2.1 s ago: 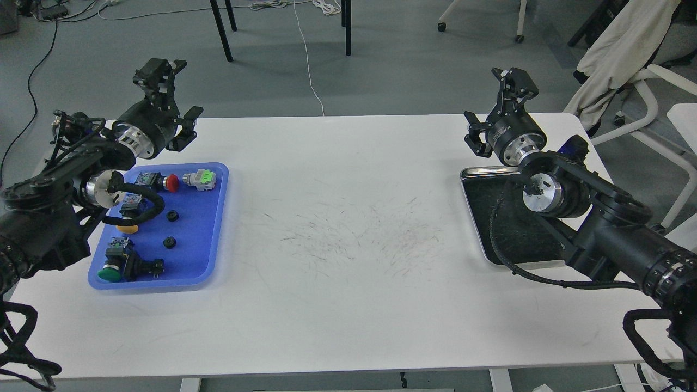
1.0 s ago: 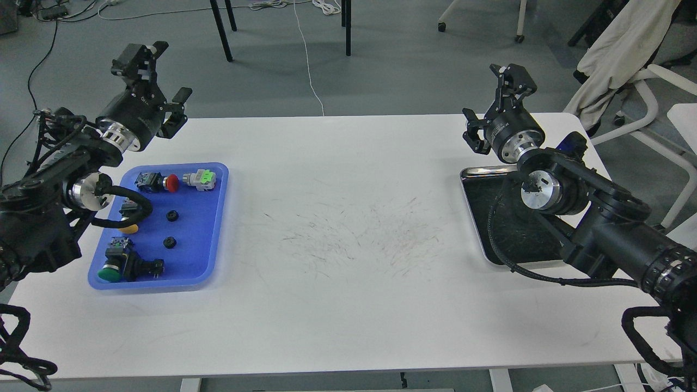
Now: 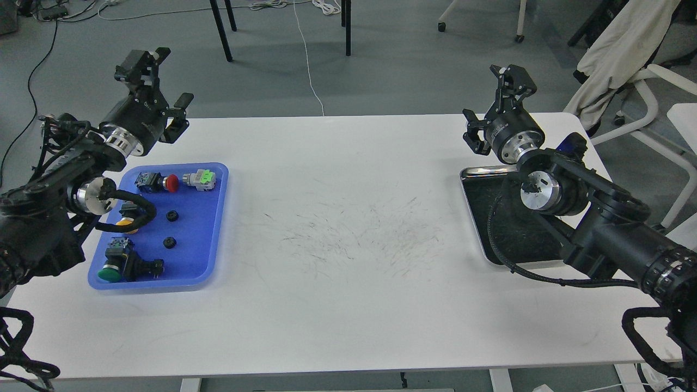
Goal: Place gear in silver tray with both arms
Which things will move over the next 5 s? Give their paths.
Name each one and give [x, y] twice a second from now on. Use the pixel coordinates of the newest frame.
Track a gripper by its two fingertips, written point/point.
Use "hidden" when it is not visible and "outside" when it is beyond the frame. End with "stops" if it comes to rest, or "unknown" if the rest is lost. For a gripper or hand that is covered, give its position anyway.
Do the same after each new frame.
robot's left gripper: [166, 52]/[190, 93] [167, 56]/[189, 97] [171, 76]/[186, 116] [172, 71]/[186, 112] [166, 51]/[181, 93] [164, 52]/[179, 94] [165, 60]/[174, 102] [169, 68]/[159, 105] [147, 101]/[120, 126] [130, 114]/[96, 135] [181, 179]/[143, 173]

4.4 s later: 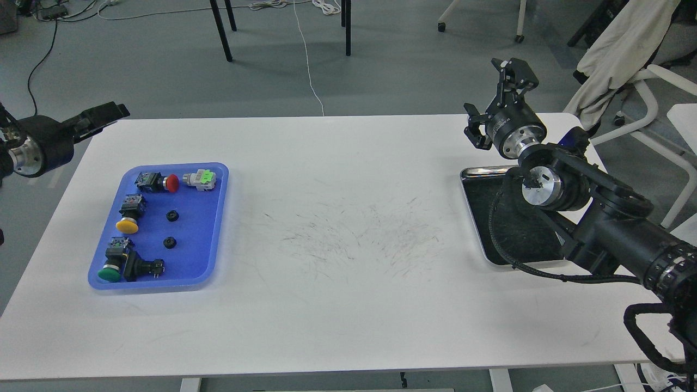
robot's left gripper: [125, 107]/[91, 128] [182, 178]/[144, 173] [200, 199]/[165, 188] [195, 209]/[164, 199] [197, 215]/[168, 205] [191, 214]/[163, 205] [196, 220]/[170, 212] [194, 220]/[174, 213] [193, 220]/[181, 216] [189, 220]/[186, 219] [182, 213]/[179, 212]

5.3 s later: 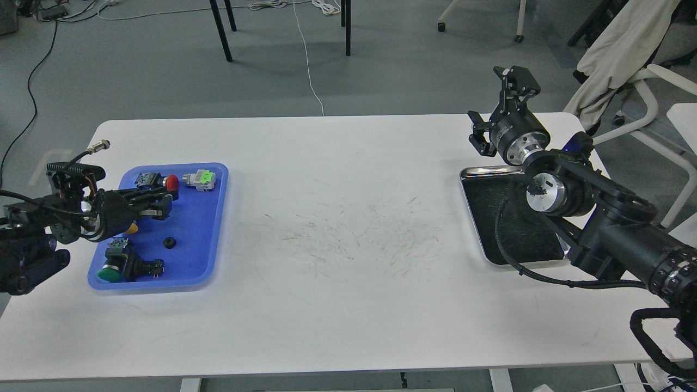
small black gear: [172, 196] [244, 124] [344, 146] [358, 169] [373, 193] [391, 213] [401, 230] [407, 240] [417, 246] [427, 247] [431, 246]
robot's left gripper: [174, 187]/[171, 186] [244, 122]/[242, 122] [347, 145]/[346, 145] [357, 174]/[356, 174] [354, 193]/[354, 193] [390, 210]/[389, 210] [402, 230]/[400, 229] [409, 238]/[407, 237] [412, 238]/[400, 234] [414, 228]/[397, 224] [399, 150]/[378, 156]
robot's right gripper: [499, 70]/[474, 110] [497, 72]/[472, 112] [521, 49]/[494, 91] [572, 28]/[537, 71] [572, 33]/[538, 75] [569, 37]/[535, 79] [567, 38]/[534, 80] [559, 41]/[529, 84] [556, 42]/[527, 85] [553, 44]/[524, 87] [528, 39]/[512, 84]

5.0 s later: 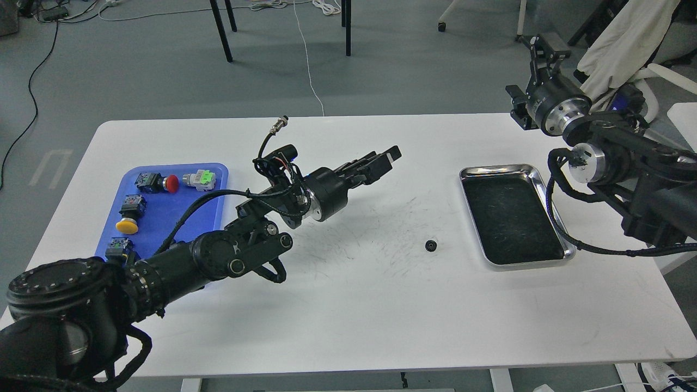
robot's left gripper: [398, 148]/[377, 155] [298, 67]/[283, 93] [234, 25]/[244, 68] [212, 15]/[229, 61] [227, 32]/[240, 76] [214, 47]/[228, 90] [210, 42]/[225, 85] [195, 35]/[213, 79] [191, 34]/[208, 78] stops
robot's right gripper: [527, 38]/[512, 84] [496, 35]/[490, 80] [463, 47]/[473, 85] [407, 100]/[438, 113] [406, 174]/[436, 157] [428, 223]/[449, 193] [430, 252]/[444, 219] [417, 255]/[429, 223] [423, 264]/[433, 237] [426, 256]/[433, 234] [430, 256]/[435, 239]

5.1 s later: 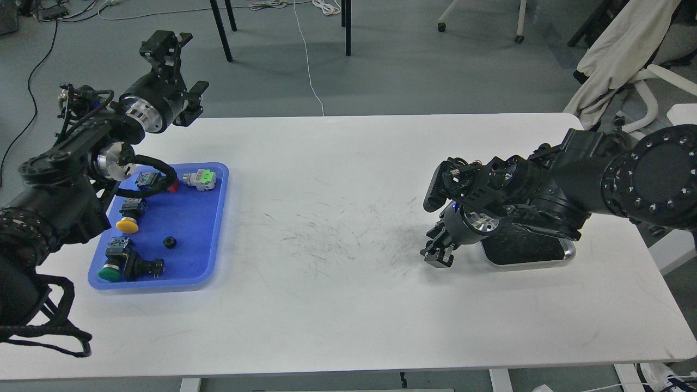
small black gear: [431, 246] hidden hidden hidden [501, 230] [497, 223] [490, 225] [489, 218] [488, 203] [496, 198] [487, 228]
robot's left gripper: [189, 38]/[206, 81] [188, 40]/[205, 83] [183, 40]/[200, 84] [184, 46]/[200, 89] [184, 48]/[201, 90] [180, 46]/[197, 89] [173, 45]/[191, 88] [165, 44]/[181, 87] [200, 22]/[213, 70] [212, 99]/[202, 133] [215, 179]/[197, 191]
robot's right gripper: [430, 255]/[435, 241] [431, 248]/[431, 246] [436, 227]/[436, 227] [487, 169]/[488, 168] [530, 184]/[531, 184] [514, 196]/[515, 196] [492, 202]/[514, 185] [469, 158]/[500, 148] [476, 105]/[504, 115] [535, 21]/[537, 58] [597, 16]/[574, 59]

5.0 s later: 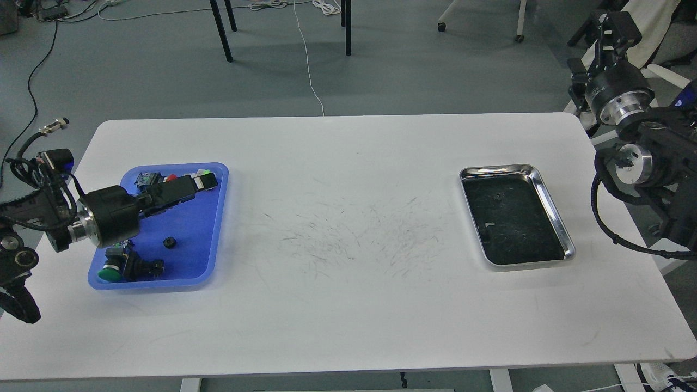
small black gear: [170, 242] [170, 242] hidden [170, 242] [170, 242] [170, 242] [165, 239] [162, 234] stops
robot's left gripper: [215, 176]/[197, 189] [196, 214]/[171, 217] [191, 238]/[163, 226] [196, 239]/[173, 228] [191, 243]/[171, 232] [184, 245]/[171, 237] [164, 239]/[160, 237] [169, 236]/[154, 228] [154, 235]/[135, 225] [168, 233]/[149, 224] [170, 231]/[161, 227]
robot's right gripper: [597, 14]/[575, 58] [586, 25]/[564, 68] [585, 29]/[564, 71] [584, 32]/[563, 74] [583, 38]/[563, 79] [578, 43]/[559, 84] [577, 44]/[558, 84] [576, 49]/[558, 89] stops

